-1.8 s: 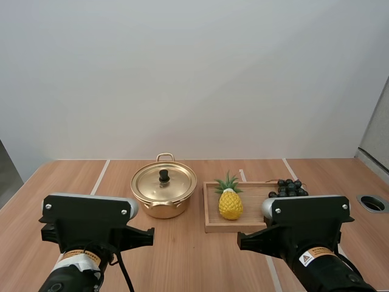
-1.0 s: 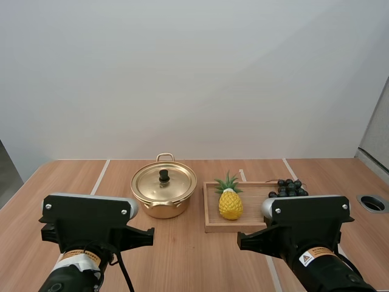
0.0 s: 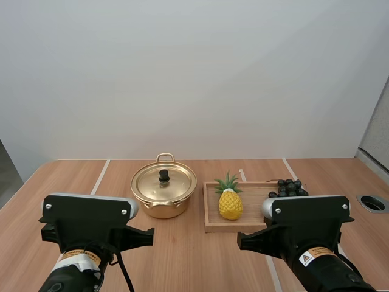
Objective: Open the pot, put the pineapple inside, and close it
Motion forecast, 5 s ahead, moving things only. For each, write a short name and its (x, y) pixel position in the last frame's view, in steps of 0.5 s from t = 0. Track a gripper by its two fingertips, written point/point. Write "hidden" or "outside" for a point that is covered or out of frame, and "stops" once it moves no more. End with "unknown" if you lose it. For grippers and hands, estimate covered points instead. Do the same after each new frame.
robot's left gripper: (115, 208)/(115, 208) (115, 208)/(115, 208) (115, 208)/(115, 208) (115, 208)/(115, 208) (115, 208)/(115, 208) (115, 208)/(115, 208) (102, 172)/(102, 172) (88, 155)/(106, 156) (74, 150)/(122, 160) (72, 144)/(121, 155) (73, 147)/(122, 158)
robot's right gripper: (269, 217)/(269, 217) (269, 217)/(269, 217) (269, 217)/(269, 217) (269, 217)/(269, 217) (269, 217)/(269, 217) (265, 217)/(265, 217) (284, 180)/(284, 180) (288, 168)/(288, 168) (285, 180)/(285, 180) (291, 176)/(291, 176) (281, 184)/(324, 177)

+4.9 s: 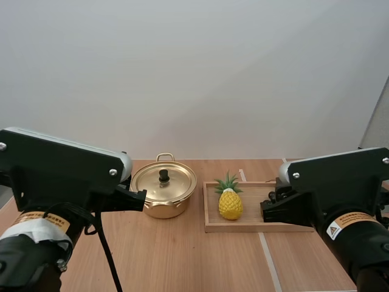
robot's left gripper: (73, 147)/(122, 158) (94, 130)/(136, 141) (139, 134)/(168, 148) (156, 152)/(178, 159) (153, 168)/(173, 176) (158, 172)/(177, 180) (155, 172)/(172, 182) (160, 174)/(167, 178) (164, 98)/(173, 102) outside outside
robot's right gripper: (280, 184)/(322, 177) (283, 183)/(326, 178) (283, 183)/(327, 178) (284, 183)/(328, 179) stops

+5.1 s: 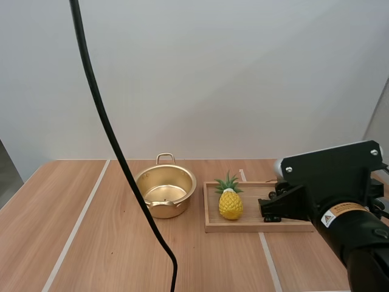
yellow toy pineapple: (230, 199) (230, 199) (230, 199) (230, 199) (229, 199) (228, 200) (230, 199) (234, 154) (256, 58) (277, 12) (228, 53)
robot's right gripper: (281, 183)/(320, 176) (256, 144)/(290, 136) (224, 170)/(250, 162) (220, 185)/(246, 179) (216, 200)/(241, 196) (215, 211)/(240, 207) (215, 210)/(239, 207) (217, 176)/(240, 171) (233, 54)/(265, 49) (262, 17)/(301, 11) (192, 71)/(221, 59)

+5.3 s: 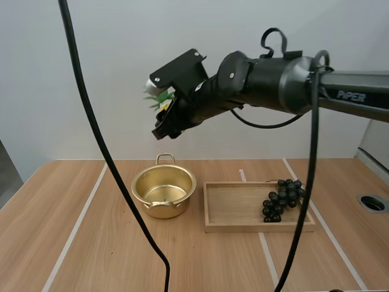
gold pot lid with black knob: hidden hidden hidden hidden hidden hidden hidden hidden (114, 1) (148, 81) (160, 136)
yellow toy pineapple: (168, 108) (160, 167) (162, 176) (164, 184) (166, 192) stops
robot's left gripper: outside outside outside outside outside outside outside outside outside (145, 77)/(156, 82) (159, 143)/(167, 147)
robot's right gripper: (157, 128)/(179, 112) (153, 185)/(169, 167) (162, 205)/(175, 186) (166, 207)/(180, 189) (166, 206)/(181, 187) (158, 167)/(175, 149) (184, 104)/(210, 91) (263, 34)/(304, 30) (286, 18)/(334, 10) (288, 24)/(337, 14) (289, 37)/(337, 28)

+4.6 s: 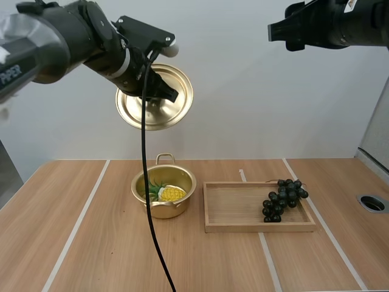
gold pot lid with black knob: (154, 97) (161, 146) (164, 173) (164, 181) stops
robot's left gripper: (150, 91)/(160, 96) (160, 148)/(168, 152) (162, 169)/(169, 172) (161, 177)/(169, 180) (160, 177)/(167, 180) (151, 143)/(171, 154) (117, 14)/(153, 22) outside outside outside (66, 137)/(116, 137)
robot's right gripper: (289, 27)/(337, 18) (289, 37)/(337, 28) (292, 39)/(340, 29) (293, 42)/(341, 31) (294, 42)/(342, 31) (294, 43)/(342, 32) (294, 45)/(342, 30) (289, 40)/(336, 38) (298, 6)/(349, 9) (283, 77)/(331, 72) (280, 143)/(324, 138)

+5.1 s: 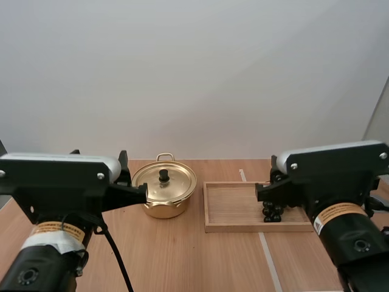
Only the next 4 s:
robot's left gripper: (78, 156)/(123, 157) (92, 198)/(131, 197) (91, 210)/(130, 208) (91, 209)/(130, 207) (92, 209)/(131, 207) (127, 228)/(128, 228) (121, 210)/(121, 210) stops
robot's right gripper: (275, 159)/(318, 155) (273, 193)/(312, 193) (271, 218)/(309, 217) (270, 217)/(308, 217) (270, 217)/(308, 217) (289, 217)/(289, 217) stops

